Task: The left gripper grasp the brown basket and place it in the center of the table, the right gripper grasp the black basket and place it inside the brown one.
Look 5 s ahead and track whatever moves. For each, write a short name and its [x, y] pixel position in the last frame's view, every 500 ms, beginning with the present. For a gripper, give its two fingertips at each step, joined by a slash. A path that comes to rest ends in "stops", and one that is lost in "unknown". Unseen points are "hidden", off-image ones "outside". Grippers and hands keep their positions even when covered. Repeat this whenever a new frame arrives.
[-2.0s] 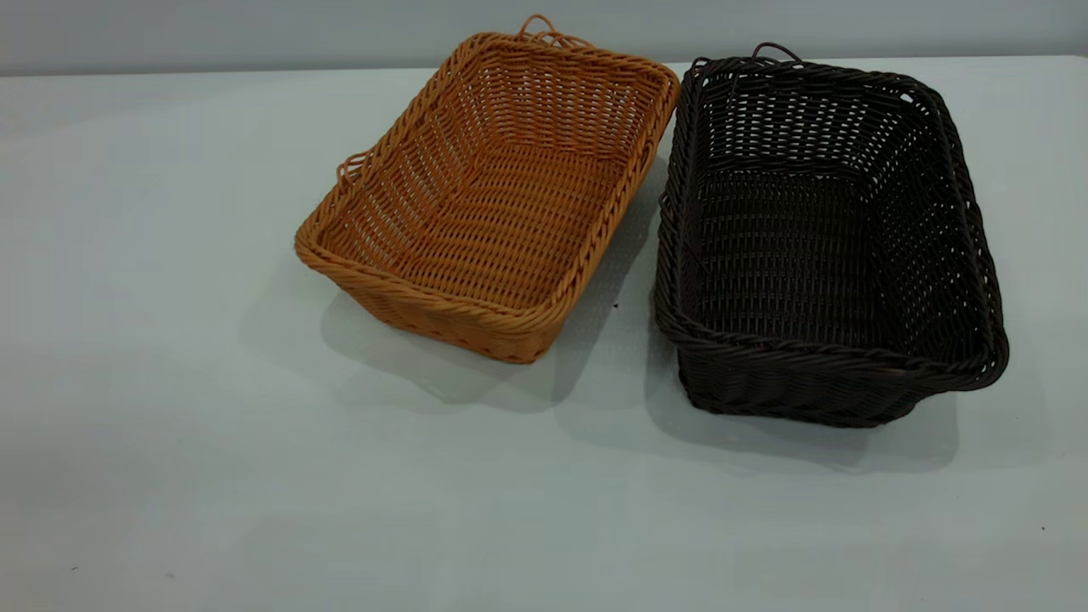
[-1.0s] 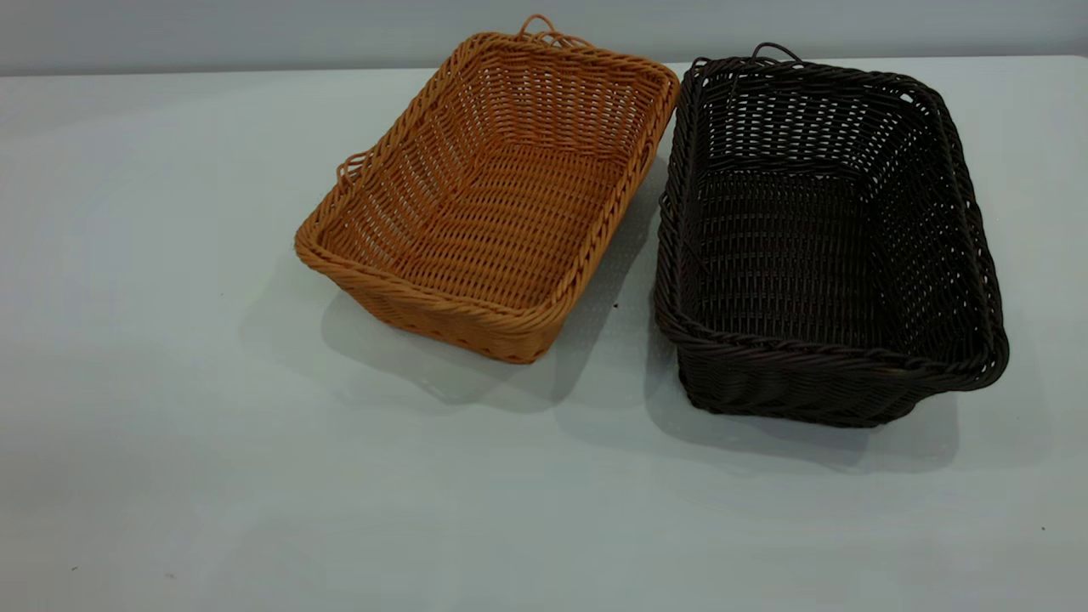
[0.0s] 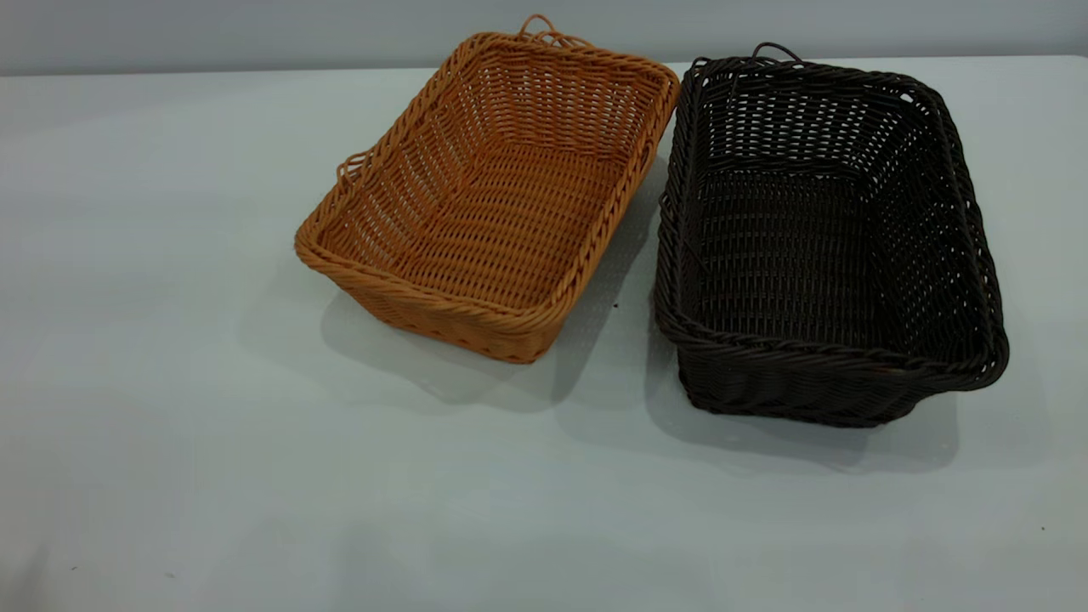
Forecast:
brown wicker basket: [491, 197] [491, 197] [491, 197] [491, 197] [475, 159] [421, 52] [426, 70] [467, 154] [507, 238] [528, 266] [536, 255]
black wicker basket: [823, 240] [823, 240] [823, 240] [823, 240] [823, 240] [818, 237] [801, 208] [896, 127] [991, 46] [1025, 12] [1020, 10]
robot's left gripper: outside outside [334, 100]/[388, 112] [395, 147]/[439, 158] [407, 95]/[415, 97] outside outside [395, 14]/[401, 19] [561, 143]/[561, 151] [570, 150]/[568, 176] outside/[534, 5]
robot's right gripper: outside outside outside outside [814, 242]/[896, 316] [738, 319]/[794, 400] [801, 339]/[818, 361] outside outside outside outside

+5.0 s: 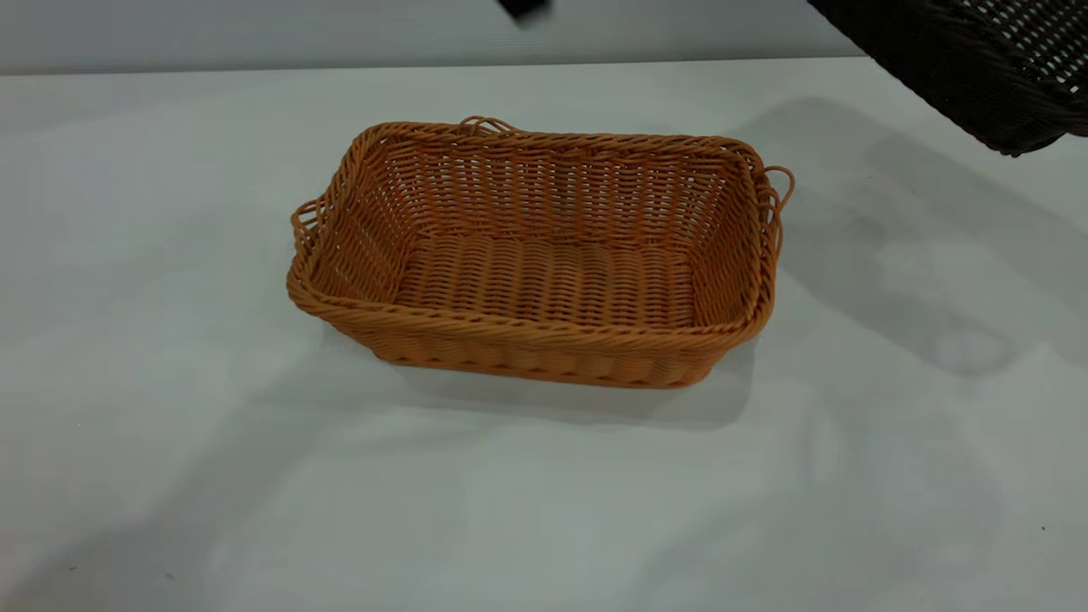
black wicker basket: [1020, 10] [760, 78] [584, 143] [545, 184] [549, 199] stops
robot's left gripper: outside/[534, 5] outside outside outside outside outside stops
robot's right gripper: outside [913, 117]/[920, 126] [770, 155]/[779, 161] [754, 224]/[764, 229] [722, 132]/[789, 153] outside outside stops

